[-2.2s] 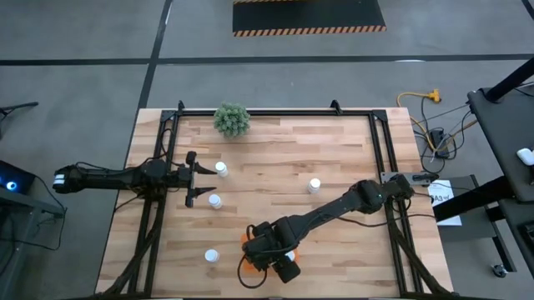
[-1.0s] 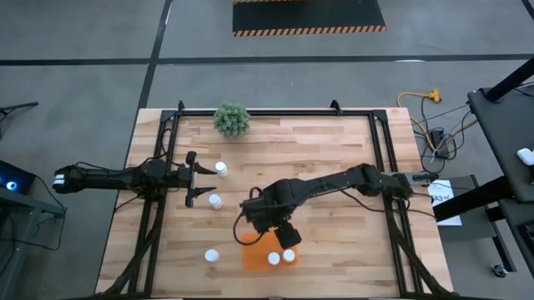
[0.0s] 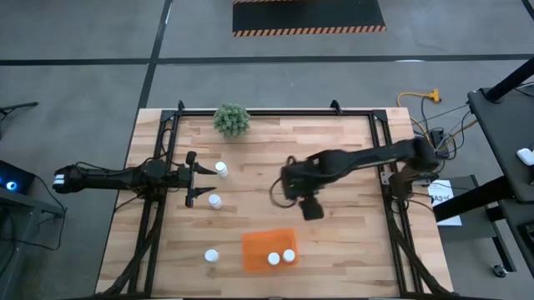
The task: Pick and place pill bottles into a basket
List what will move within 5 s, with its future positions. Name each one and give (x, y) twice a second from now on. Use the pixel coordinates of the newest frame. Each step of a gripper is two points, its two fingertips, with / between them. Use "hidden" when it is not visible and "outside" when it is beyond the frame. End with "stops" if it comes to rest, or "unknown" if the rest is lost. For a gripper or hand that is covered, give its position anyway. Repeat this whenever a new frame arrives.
robot's right gripper: (298, 205)/(296, 194) (314, 186)/(313, 175) (314, 183)/(314, 172) (314, 183)/(314, 172) (314, 184)/(314, 174) (314, 187)/(314, 171) (314, 190)/(314, 174) (311, 191)/(312, 176) (312, 191)/(312, 176) (312, 187)/(312, 180) (313, 188)/(313, 181)

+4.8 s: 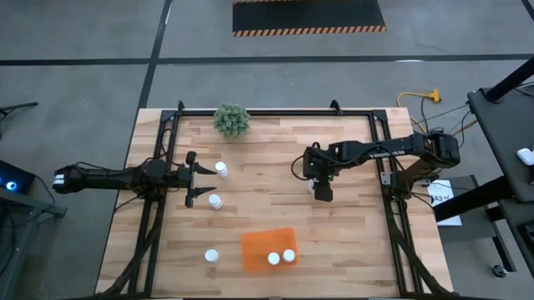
white pill bottle: (314, 186) (312, 182) (306, 186) (296, 211) hidden hidden hidden hidden hidden hidden hidden
robot's right gripper: (312, 188)/(312, 181) (314, 187)/(314, 180) (303, 189)/(302, 181) (297, 213)/(295, 204) (285, 237)/(281, 229) (285, 242)/(281, 233) (284, 244)/(280, 235) (286, 245)/(281, 237) (287, 245)/(282, 238) (287, 242)/(283, 234) (289, 242)/(283, 231)

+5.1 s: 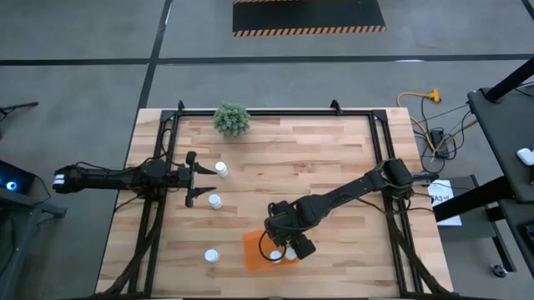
robot's right gripper: (289, 242)/(283, 231) (288, 238)/(282, 227) (277, 237)/(270, 226) (277, 234)/(271, 222) (285, 230)/(278, 218) (310, 207)/(305, 194) (334, 188)/(331, 175) (344, 188)/(341, 175) (350, 188)/(347, 175) (345, 191)/(342, 178) (340, 187)/(339, 175)

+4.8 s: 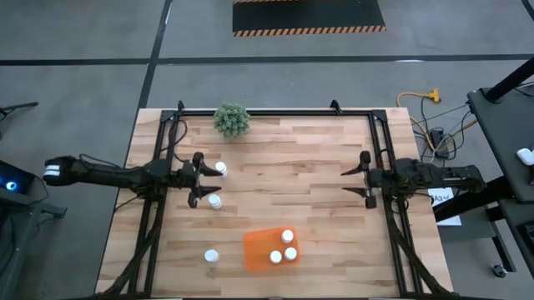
robot's left gripper: (223, 175)/(222, 187) (229, 179)/(227, 191) (235, 184)/(231, 197) (243, 199)/(237, 213) (242, 209)/(236, 223) (233, 219)/(227, 233) (230, 228)/(224, 242) (223, 234)/(219, 248) (215, 243)/(213, 257) (209, 246)/(210, 260) (208, 246)/(209, 261)

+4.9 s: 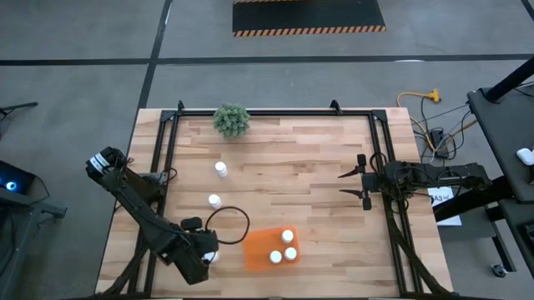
robot's left gripper: (208, 247)/(209, 261) (207, 243)/(209, 263) (210, 244)/(212, 264) (211, 244)/(213, 264) (211, 244)/(214, 262) (212, 249)/(213, 258) (212, 248)/(212, 257) (223, 235)/(223, 244) (236, 222)/(236, 231) (262, 231)/(260, 241) (269, 228)/(267, 236)

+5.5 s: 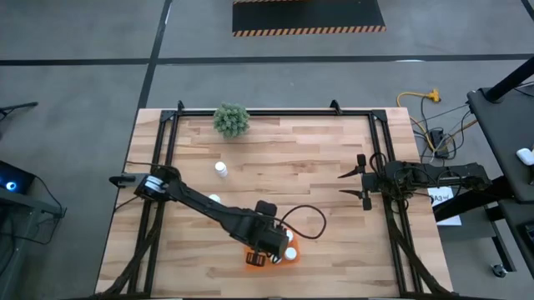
robot's left gripper: (270, 230)/(268, 238) (271, 233)/(269, 241) (272, 233)/(270, 241) (272, 231)/(270, 243) (268, 228)/(265, 240) (260, 226)/(256, 238) (233, 206)/(229, 218) (222, 194)/(219, 205) (220, 190)/(218, 202) (219, 192)/(217, 202) (219, 196)/(217, 203)

